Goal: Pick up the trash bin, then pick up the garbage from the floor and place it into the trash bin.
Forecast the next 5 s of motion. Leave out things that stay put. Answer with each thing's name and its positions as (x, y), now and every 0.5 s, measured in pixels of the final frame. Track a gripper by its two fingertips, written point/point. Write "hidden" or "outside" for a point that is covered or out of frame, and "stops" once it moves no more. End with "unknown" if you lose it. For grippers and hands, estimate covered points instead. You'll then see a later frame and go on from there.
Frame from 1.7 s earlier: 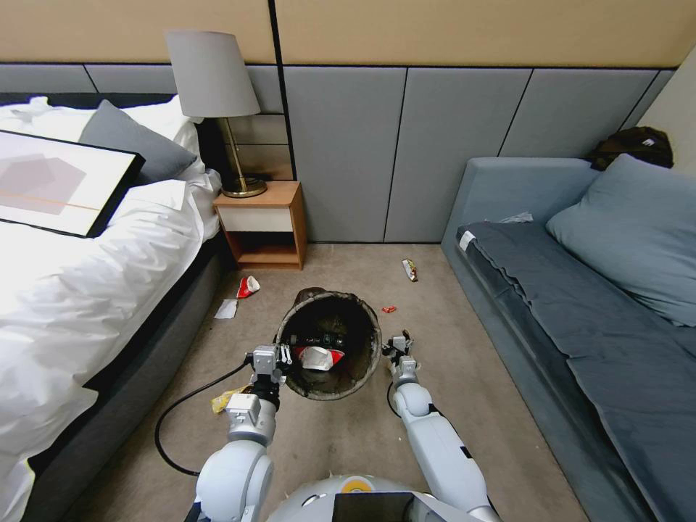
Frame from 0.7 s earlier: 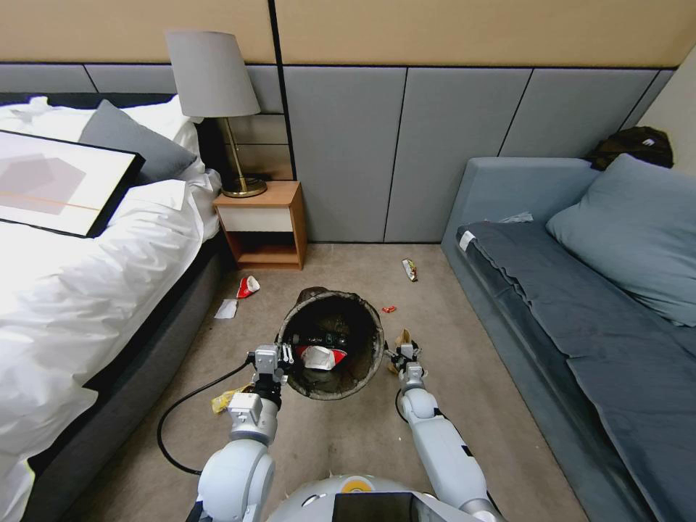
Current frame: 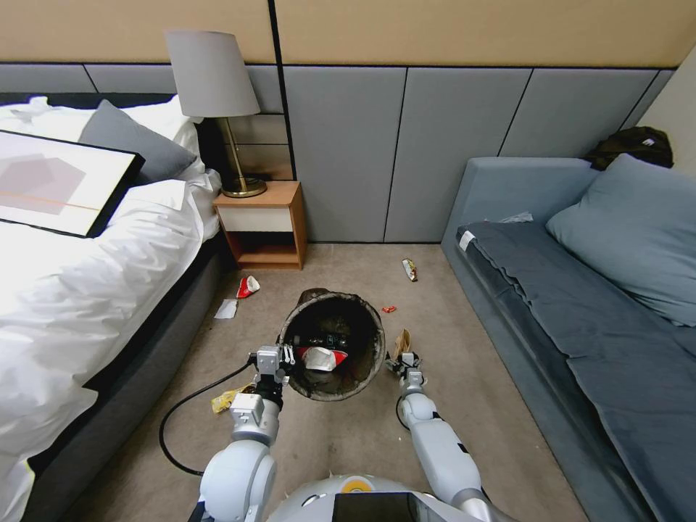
brown paper bag: (400, 349) (397, 349) (394, 349) (394, 347) (398, 333) (409, 281) (363, 276) (327, 301) (323, 326) (332, 328) (326, 340)
robot's right gripper: (411, 353)/(387, 353) (407, 355)/(389, 354) (401, 353)/(396, 353) (400, 354)/(400, 354) (406, 338)/(406, 338) (421, 282)/(421, 282) (376, 275)/(376, 275) (333, 319)/(333, 319) (334, 332)/(334, 333) (345, 334)/(345, 334) (357, 328)/(338, 338)

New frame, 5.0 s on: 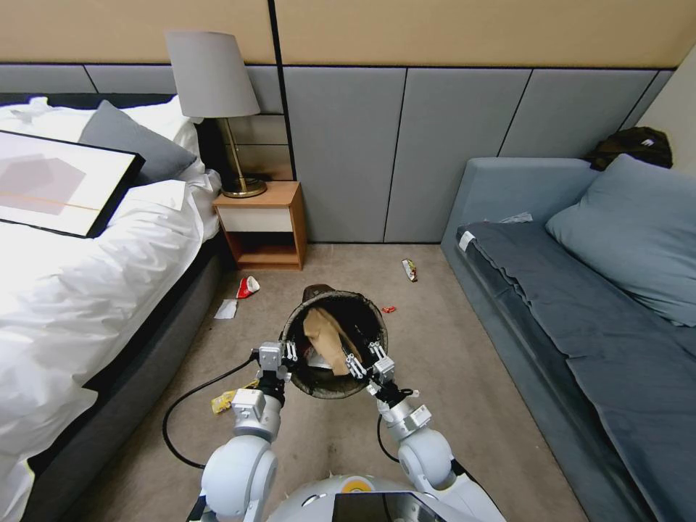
small red wrapper: (389, 310) (389, 310) (389, 310) (389, 310) (389, 310) (390, 316) (393, 330) (396, 344) (400, 371) stops
yellow and silver snack wrapper: (410, 270) (410, 270) (410, 270) (410, 270) (410, 270) (411, 274) (414, 284) (418, 294) (424, 312) stops
robot's right gripper: (357, 328)/(338, 338) (365, 325)/(330, 345) (416, 300)/(368, 312) (466, 316)/(416, 318) (458, 325)/(413, 326) (454, 325)/(409, 327) (451, 325)/(407, 328) (448, 325)/(404, 328) (448, 325)/(404, 328) (444, 322)/(399, 328) (442, 320)/(399, 324)

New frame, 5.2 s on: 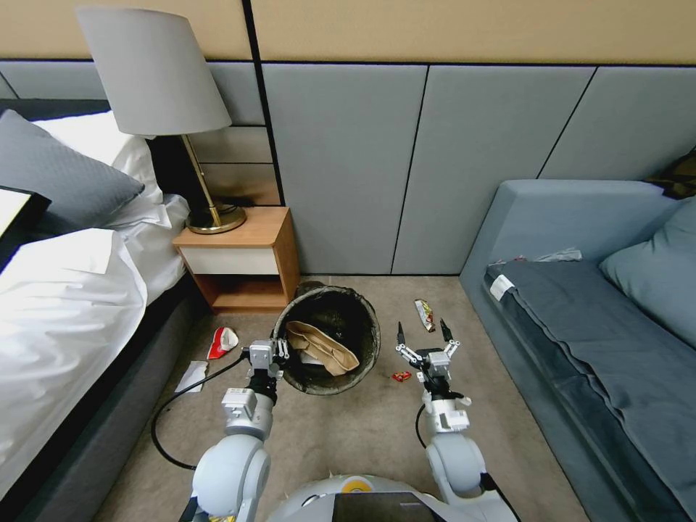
robot's right gripper: (437, 320)/(398, 324) (424, 329)/(393, 339) (416, 354)/(393, 372) (408, 366)/(395, 391) (407, 365)/(394, 388) (413, 367)/(399, 389) (412, 366)/(398, 388) (409, 368)/(395, 388) (410, 368)/(395, 388) (410, 366)/(394, 384) (405, 368)/(392, 382)

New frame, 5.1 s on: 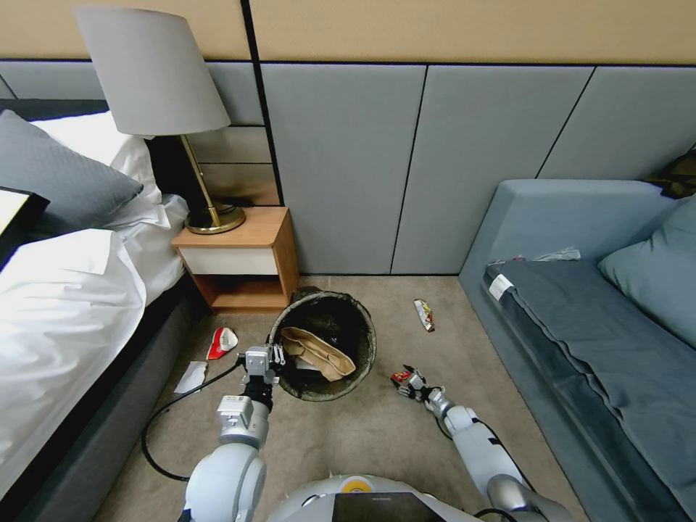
black trash bin: (322, 345) (323, 345) (325, 345) (327, 345) (332, 348) (337, 351) stops
brown paper bag: (318, 352) (319, 352) (321, 352) (323, 352) (327, 355) (333, 358) stops
small red wrapper: (401, 376) (405, 378) (408, 380) (411, 372) (412, 324) (399, 285) (335, 327) (329, 345) (343, 341) (352, 354) (351, 360)
robot's left gripper: (279, 329)/(279, 329) (280, 328)/(280, 328) (283, 329)/(283, 329) (284, 329)/(284, 329) (289, 332)/(289, 332) (297, 334)/(297, 334) stops
robot's right gripper: (404, 369)/(392, 381) (401, 383)/(399, 385) (406, 389)/(406, 389) (409, 375)/(409, 375) (408, 320)/(408, 321) (379, 282)/(379, 282) (322, 329)/(322, 329) (319, 344)/(319, 344) (335, 332)/(329, 338) (351, 322)/(327, 343) (359, 318)/(327, 346)

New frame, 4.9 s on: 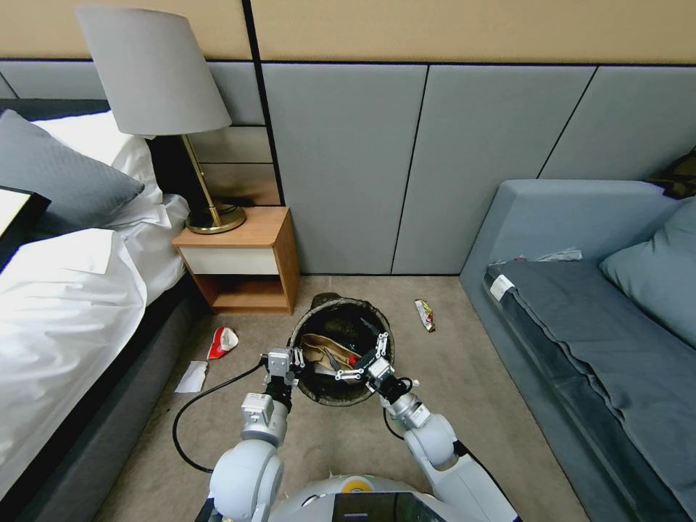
yellow and silver snack wrapper: (425, 315) (425, 315) (425, 315) (425, 315) (425, 317) (430, 330) (435, 346) (437, 352) stops
robot's right gripper: (357, 320)/(325, 348) (403, 298)/(360, 316) (464, 324)/(417, 327) (486, 335)/(439, 335) (488, 334)/(442, 333) (488, 333)/(442, 332) (487, 332)/(441, 332) (485, 327)/(439, 328) (483, 314)/(438, 317) (471, 311)/(435, 312) (457, 325)/(428, 325)

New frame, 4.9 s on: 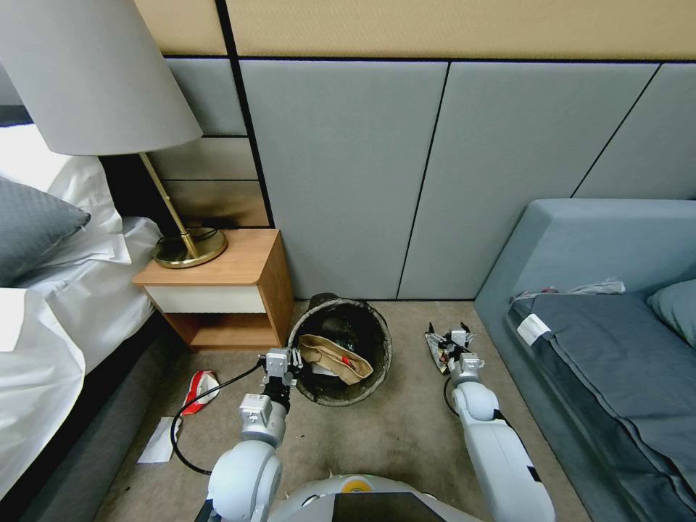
yellow and silver snack wrapper: (437, 352) (437, 352) (437, 352) (437, 352) (437, 352) (438, 352) (440, 350) (435, 321) (421, 281) (376, 275) (346, 308)
robot's right gripper: (459, 323)/(429, 324) (450, 335)/(424, 337) (449, 343)/(424, 346) (447, 352)/(423, 353) (449, 361)/(427, 361) (444, 361)/(433, 360) (438, 359)/(438, 359) (436, 348)/(436, 348) (416, 292)/(416, 292) (370, 295)/(370, 296) (345, 342)/(345, 342)

